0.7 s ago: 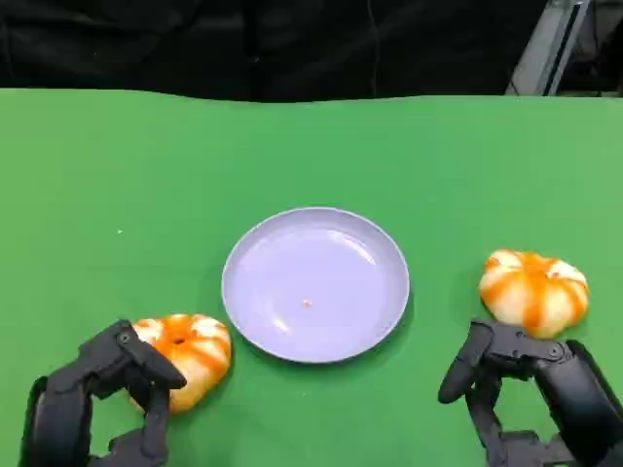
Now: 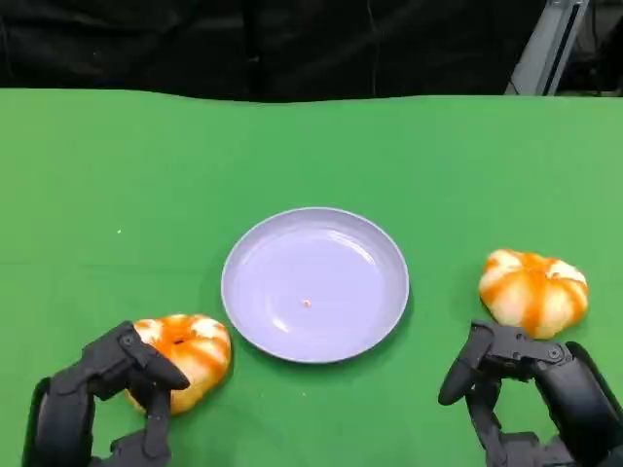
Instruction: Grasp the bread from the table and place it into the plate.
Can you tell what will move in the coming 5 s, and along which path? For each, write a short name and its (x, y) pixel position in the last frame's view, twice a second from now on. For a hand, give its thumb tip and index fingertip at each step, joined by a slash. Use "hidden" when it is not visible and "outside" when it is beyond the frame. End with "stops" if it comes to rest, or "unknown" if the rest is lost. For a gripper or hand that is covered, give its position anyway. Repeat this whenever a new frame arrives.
orange-striped bread bun: (179, 362) (179, 362) (179, 361) (177, 358) (195, 321) (212, 283) (237, 266) (271, 281) (306, 295) (312, 298) (312, 298)
left robot hand: (161, 379)/(186, 384) (183, 408)/(192, 333) (197, 418)/(200, 305) (198, 399)/(209, 312) (217, 360)/(225, 287) (236, 322)/(241, 262) (253, 304)/(263, 245) (267, 316)/(293, 241) (281, 328)/(322, 237) (253, 345)/(277, 270) (191, 367)/(214, 332)

